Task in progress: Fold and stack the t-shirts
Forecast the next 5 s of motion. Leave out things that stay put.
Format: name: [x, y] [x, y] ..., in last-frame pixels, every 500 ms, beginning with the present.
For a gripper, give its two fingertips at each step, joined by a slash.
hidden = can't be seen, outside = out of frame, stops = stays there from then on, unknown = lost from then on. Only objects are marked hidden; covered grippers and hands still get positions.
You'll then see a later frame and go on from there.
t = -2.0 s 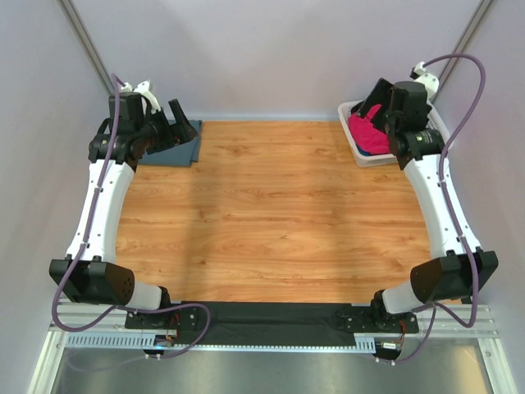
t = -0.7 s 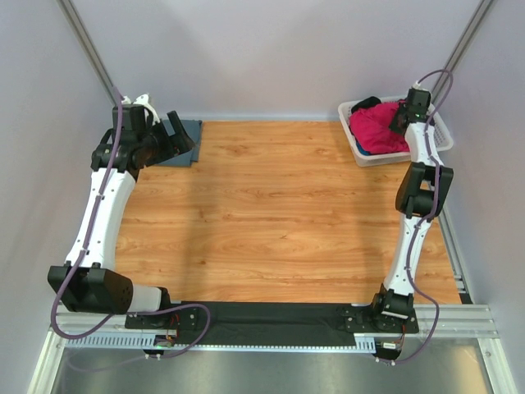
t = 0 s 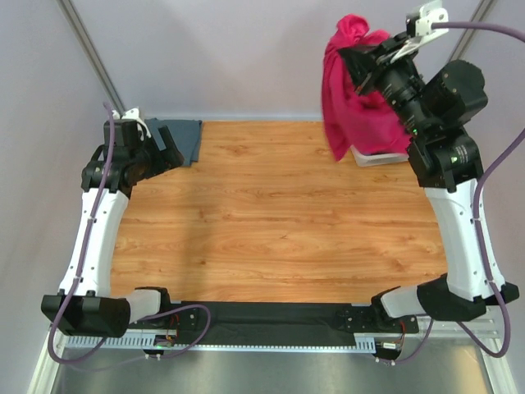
magenta t-shirt: [361, 98] [232, 229] [235, 232] [235, 232] [237, 232] [261, 229] [293, 211] [232, 240] stops
robot's left gripper: [155, 168]/[182, 158] [162, 192]/[188, 183] [201, 214]/[226, 212] [233, 250]/[258, 251] [252, 264]/[254, 265] [298, 199]/[298, 199] [224, 169]/[224, 169] [169, 228]/[195, 216] [198, 248]/[222, 236] [214, 256]/[226, 249] [212, 245]/[212, 245]
robot's right gripper: [344, 45]/[344, 45] [261, 199]/[271, 195] [285, 190]/[312, 189] [325, 202]/[351, 208] [320, 200]/[344, 205] [343, 203]/[367, 215] [358, 189]/[383, 203] [335, 214]/[357, 223] [298, 211]/[318, 214] [275, 210]/[291, 211] [269, 220]/[277, 221]

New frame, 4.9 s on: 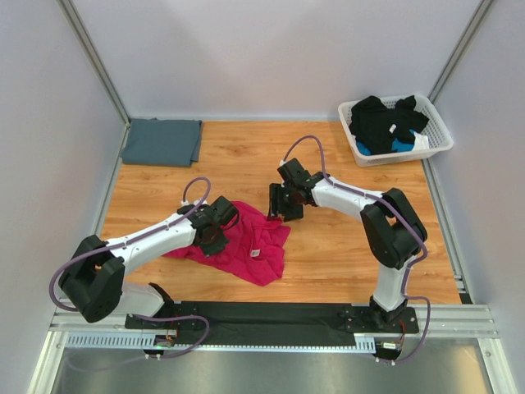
magenta t-shirt: [232, 240] [232, 235] [250, 182] [246, 163] [236, 223] [255, 243] [262, 247] [263, 248] [263, 249] [264, 247] [261, 253]
robot's left gripper: [218, 250]/[218, 250] [197, 235]/[197, 235] [165, 131]/[165, 131] [138, 131]/[138, 131] [98, 131]/[98, 131] [202, 177]/[202, 177] [220, 158]/[220, 158] [212, 158]/[238, 158] [257, 208]/[279, 212] [275, 219]/[295, 225] [266, 219]/[284, 225]
robot's right gripper: [269, 219]/[283, 220] [274, 216]/[274, 216] [334, 115]/[334, 115] [375, 112]/[375, 112] [433, 126]/[433, 126] [378, 224]/[378, 224] [367, 239]/[372, 241] [348, 192]/[369, 200] [321, 209]/[332, 213] [326, 213]/[326, 213] [322, 238]/[322, 238]

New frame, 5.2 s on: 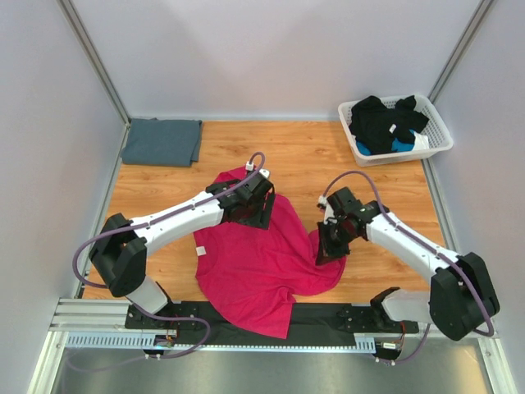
magenta t-shirt: [259, 255] [261, 256] [262, 257] [261, 258] [258, 263] [251, 269] [244, 271] [245, 271] [248, 272] [253, 262] [266, 229]
robot's left gripper: [245, 220]/[265, 224] [267, 203]/[287, 206] [291, 216]/[309, 221] [290, 217]/[290, 217] [243, 229]/[243, 229] [204, 271]/[216, 272] [204, 219]/[227, 215] [223, 212]/[242, 211] [236, 209]/[245, 208] [235, 195]/[235, 195] [177, 169]/[177, 169]
robot's right gripper: [317, 265]/[317, 265] [306, 241]/[327, 241] [347, 227]/[366, 238] [341, 227]/[357, 236] [336, 226]/[351, 234] [296, 230]/[312, 231] [270, 213]/[286, 211] [290, 223]/[290, 223] [344, 243]/[344, 243] [362, 241]/[362, 241] [377, 228]/[377, 228]

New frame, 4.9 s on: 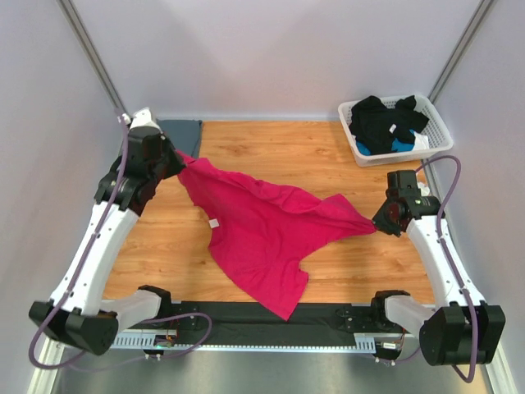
magenta t-shirt: [266, 225] [267, 248] [269, 248] [269, 249] [269, 249] [270, 248] [275, 244] [276, 217] [284, 219] [283, 231] [283, 231]
robot's left gripper: [182, 158]/[182, 158] [186, 242]/[186, 242] [184, 254]/[184, 254] [182, 253]/[182, 253] [181, 253]/[181, 253] [181, 252]/[181, 252] [177, 199]/[177, 199] [194, 146]/[194, 146] [238, 160]/[238, 160] [248, 192]/[272, 189] [239, 182]/[258, 173]
robot's right gripper: [378, 227]/[378, 227] [357, 257]/[369, 265] [322, 194]/[339, 199] [294, 187]/[309, 190] [292, 201]/[304, 202] [299, 204]/[299, 204] [316, 173]/[316, 173] [369, 149]/[369, 149] [381, 171]/[381, 171] [373, 180]/[373, 180] [374, 187]/[374, 187]

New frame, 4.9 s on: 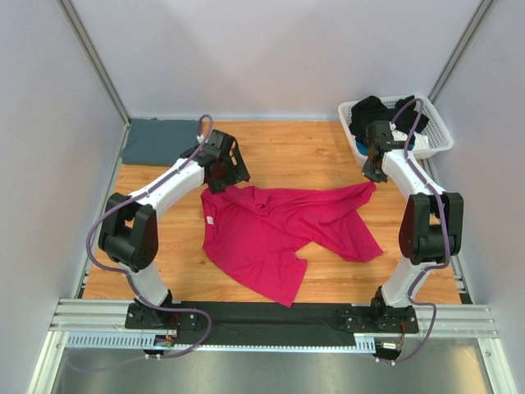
magenta t-shirt: [283, 231] [283, 231] [283, 231] [283, 231] [283, 231] [283, 231] [281, 221] [291, 167] [273, 178] [259, 187] [274, 221]
robot's left gripper: [227, 190]/[248, 181] [244, 199]/[259, 189] [250, 206]/[262, 198] [254, 207]/[262, 201] [255, 206]/[263, 201] [258, 206]/[261, 205] [252, 181]/[252, 181] [214, 73]/[214, 73] [162, 65]/[162, 65] [57, 96]/[57, 96] [194, 91]/[194, 91]
robot's right gripper: [374, 180]/[374, 180] [374, 187]/[374, 187] [374, 187]/[374, 187] [374, 187]/[374, 187] [373, 187]/[373, 187] [373, 187]/[373, 187] [375, 179]/[375, 179] [400, 108]/[400, 108] [447, 92]/[447, 92] [512, 120]/[512, 120] [421, 142]/[421, 142]

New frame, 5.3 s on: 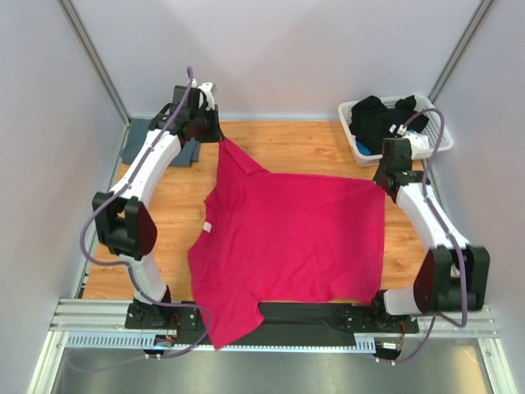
magenta t-shirt: [282, 240] [285, 219] [285, 218] [285, 222] [285, 228] [285, 233] stops
robot's left gripper: [223, 138]/[223, 138] [231, 130]/[231, 130] [229, 133]/[229, 133] [227, 141]/[227, 141] [231, 165]/[231, 165] [230, 187]/[230, 187] [233, 202]/[233, 202] [239, 213]/[239, 213] [243, 208]/[243, 208] [242, 215]/[242, 215] [233, 227]/[233, 227]
robot's right gripper: [385, 178]/[385, 178] [381, 160]/[381, 160] [383, 163]/[383, 163] [385, 167]/[385, 167] [386, 174]/[386, 174] [387, 183]/[387, 183] [384, 185]/[384, 185] [383, 186]/[383, 186] [380, 187]/[380, 187] [379, 187]/[379, 187] [379, 194]/[379, 194]

